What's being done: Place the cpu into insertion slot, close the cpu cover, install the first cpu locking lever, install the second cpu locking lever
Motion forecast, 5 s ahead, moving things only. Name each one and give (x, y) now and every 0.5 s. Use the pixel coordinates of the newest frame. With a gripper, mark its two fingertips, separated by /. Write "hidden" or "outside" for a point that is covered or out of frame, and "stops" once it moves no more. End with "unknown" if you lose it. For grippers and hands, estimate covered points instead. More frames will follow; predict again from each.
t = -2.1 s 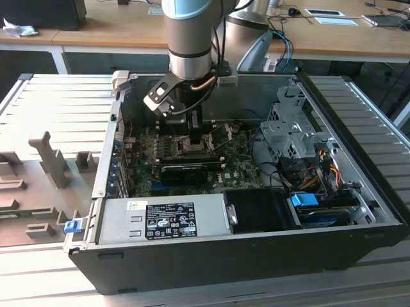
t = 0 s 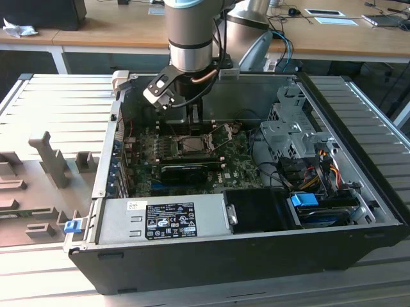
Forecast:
gripper: (197, 143)/(197, 143) (201, 143)/(201, 143) (202, 143)/(202, 143) (203, 143)/(203, 143) (203, 142)/(203, 142) (203, 142)/(203, 142) (204, 142)/(204, 141) (204, 140)/(204, 140) (206, 139)/(206, 139) (207, 138)/(207, 138) (210, 136)/(210, 136)

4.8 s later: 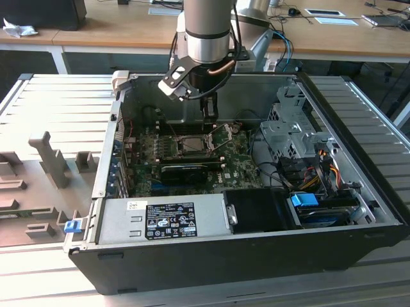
gripper: (210, 137)/(210, 137) (211, 135)/(211, 135) (214, 135)/(214, 134) (218, 134)/(218, 134) (222, 134)/(222, 134) (224, 134)/(224, 133) (225, 134)/(225, 133) (226, 134)/(226, 133) (227, 133)/(227, 133) (228, 133)/(228, 133) (231, 133)/(231, 133)

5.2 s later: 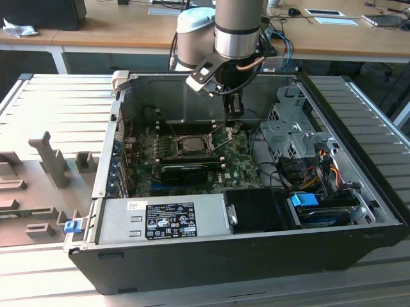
gripper: (232, 133)/(232, 133) (233, 133)/(233, 133) (236, 133)/(236, 133) (241, 135)/(241, 135) (243, 138)/(243, 138) (238, 139)/(238, 139) (235, 139)/(235, 139) (234, 139)/(234, 139) (233, 140)/(233, 139) stops

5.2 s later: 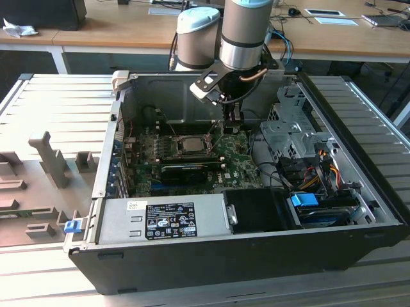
metal CPU socket cover: (215, 134) (214, 134) (214, 134) (213, 134) (213, 134) (211, 133) (209, 133) (205, 135) (194, 144) stops
gripper: (230, 140)/(230, 140) (230, 140)/(230, 140) (229, 140)/(229, 140) (228, 140)/(228, 140) (227, 140)/(227, 140) (225, 140)/(225, 140) (220, 140)/(220, 140) (217, 141)/(217, 140) (215, 141)/(215, 141) (210, 142)/(210, 142) (203, 143)/(203, 143)

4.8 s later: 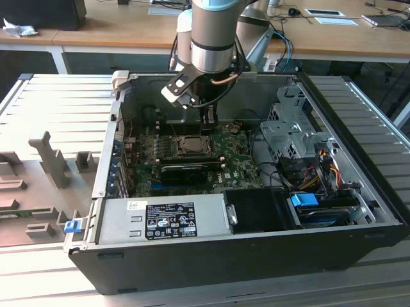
gripper: (206, 143)/(206, 143) (199, 144)/(199, 143) (197, 144)/(197, 144) (196, 144)/(196, 144) (196, 143)/(196, 143) (196, 137)/(196, 137) (196, 132)/(196, 132) stops

